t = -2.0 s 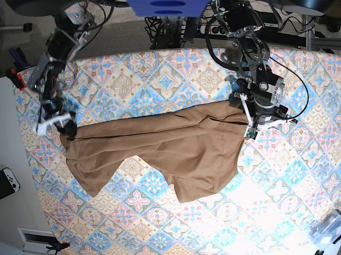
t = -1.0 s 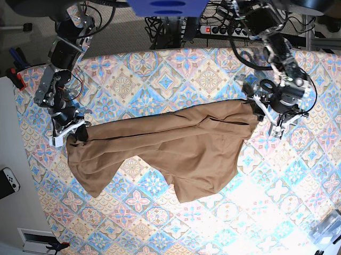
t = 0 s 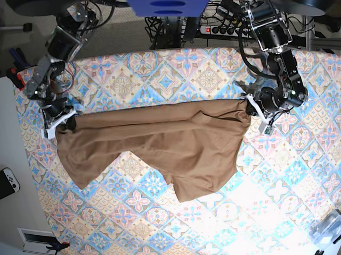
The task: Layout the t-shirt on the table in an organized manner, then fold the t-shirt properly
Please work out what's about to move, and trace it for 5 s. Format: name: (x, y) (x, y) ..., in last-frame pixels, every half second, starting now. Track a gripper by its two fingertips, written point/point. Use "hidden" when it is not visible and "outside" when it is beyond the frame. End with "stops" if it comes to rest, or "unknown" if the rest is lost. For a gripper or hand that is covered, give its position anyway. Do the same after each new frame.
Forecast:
brown t-shirt: (161, 142) (159, 127) (154, 118) (153, 116) (160, 111) stops
robot's left gripper: (251, 114)/(250, 114) (256, 97)/(255, 97) (257, 87)/(257, 87) (259, 85)/(258, 84) (281, 86)/(266, 81) (282, 82)/(267, 77) (285, 102)/(269, 97) (277, 115)/(264, 111) (283, 128)/(271, 124) stops
robot's right gripper: (74, 121)/(73, 121) (60, 113)/(60, 113) (56, 97)/(55, 96) (57, 92)/(57, 92) (54, 92)/(46, 91) (55, 85)/(47, 84) (45, 90)/(36, 89) (49, 117)/(41, 118) (67, 154)/(60, 154) (61, 142)/(55, 141) (66, 138)/(59, 139)

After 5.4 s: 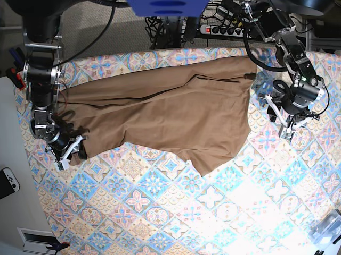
brown t-shirt: (159, 109) (159, 109) (159, 109) (159, 109) (159, 109) (159, 110) (157, 114) (154, 117) (154, 120) stops
robot's left gripper: (283, 129)/(271, 124) (278, 155)/(267, 150) (244, 175)/(235, 167) (233, 170)/(224, 165) (219, 167)/(218, 167) (220, 168)/(220, 168) (226, 173)/(226, 173) (242, 172)/(242, 172) (253, 166)/(253, 165) (252, 182)/(247, 179) (213, 193)/(203, 185)
robot's right gripper: (84, 143)/(77, 145) (84, 143)/(77, 145) (84, 143)/(77, 145) (83, 142)/(76, 143) (83, 142)/(76, 143) (78, 142)/(78, 142) (70, 146)/(70, 146) (60, 150)/(60, 150) (56, 147)/(56, 147) (54, 148)/(54, 148) (54, 143)/(54, 143)

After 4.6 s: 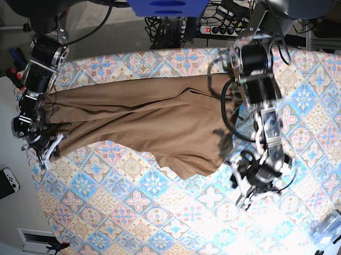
brown t-shirt: (153, 120) (153, 120) (153, 119) (152, 119) (152, 119) (149, 123) (149, 121) (146, 116) (145, 113) (143, 110) (142, 107)
robot's left gripper: (248, 192)/(237, 186) (214, 190)/(204, 182) (205, 184)/(196, 176) (206, 172)/(198, 164) (200, 167)/(199, 167) (201, 179)/(201, 179) (210, 166)/(209, 165) (213, 164)/(212, 163) (224, 153)/(224, 152) (225, 137)/(225, 136) (232, 128)/(231, 127)
robot's right gripper: (54, 147)/(53, 147) (54, 143)/(54, 143) (55, 137)/(55, 137) (54, 133)/(53, 133) (52, 137)/(52, 137) (53, 136)/(52, 136) (52, 131)/(51, 131) (56, 131)/(55, 131) (52, 129)/(51, 129) (48, 130)/(47, 130) (50, 123)/(49, 123)

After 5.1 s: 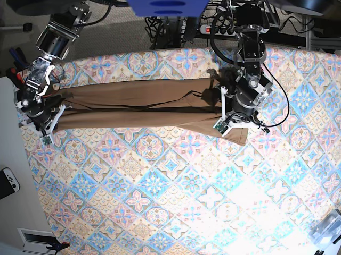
brown t-shirt: (142, 106) (145, 104) (151, 102) (151, 102) (151, 102) (146, 103) (143, 104) stops
robot's left gripper: (234, 126)/(233, 126) (234, 117)/(233, 117) (236, 108)/(235, 108) (237, 114)/(227, 103) (240, 113)/(229, 103) (247, 111)/(235, 102) (247, 115)/(235, 106) (250, 128)/(237, 119) stops
robot's right gripper: (49, 122)/(49, 122) (47, 124)/(46, 124) (57, 110)/(57, 110) (63, 109)/(52, 111) (58, 108)/(47, 110) (39, 117)/(28, 116) (24, 117)/(14, 113) (30, 100)/(22, 94) (48, 90)/(41, 84) (46, 101)/(39, 95) (22, 110)/(15, 103)

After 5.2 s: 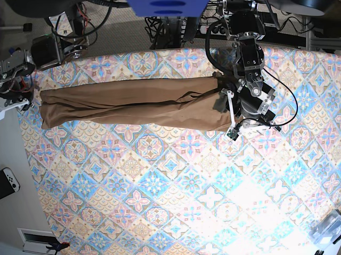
brown t-shirt: (143, 104) (143, 104) (143, 104) (143, 104) (143, 104) (148, 104) (149, 104) (149, 104) (145, 104) (147, 106) (158, 105)
robot's right gripper: (31, 100)/(23, 94) (38, 117)/(32, 110) (54, 103)/(49, 97) (48, 107)/(42, 102) (48, 100)/(42, 94) (65, 103)/(58, 99) (67, 102)/(66, 101) (65, 102)/(63, 101) (51, 105)/(49, 105) (51, 121)/(49, 121) (76, 123)/(73, 124)

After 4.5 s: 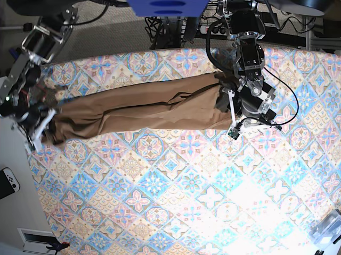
brown t-shirt: (147, 106) (157, 105) (167, 105) stops
robot's left gripper: (250, 127)/(238, 119) (250, 126)/(238, 118) (250, 126)/(238, 118) (250, 126)/(238, 118) (250, 126)/(238, 118) (250, 126)/(238, 118) (250, 126)/(238, 118) (250, 126)/(238, 118) (246, 131)/(233, 124) (232, 137)/(218, 131) (261, 109)/(250, 107)
robot's right gripper: (52, 123)/(50, 123) (74, 123)/(72, 124) (96, 102)/(93, 103) (106, 107)/(104, 108) (130, 109)/(128, 110) (138, 103)/(129, 110) (163, 107)/(157, 114) (138, 123)/(138, 123) (139, 105)/(138, 105) (141, 102)/(141, 102) (142, 102)/(141, 102)

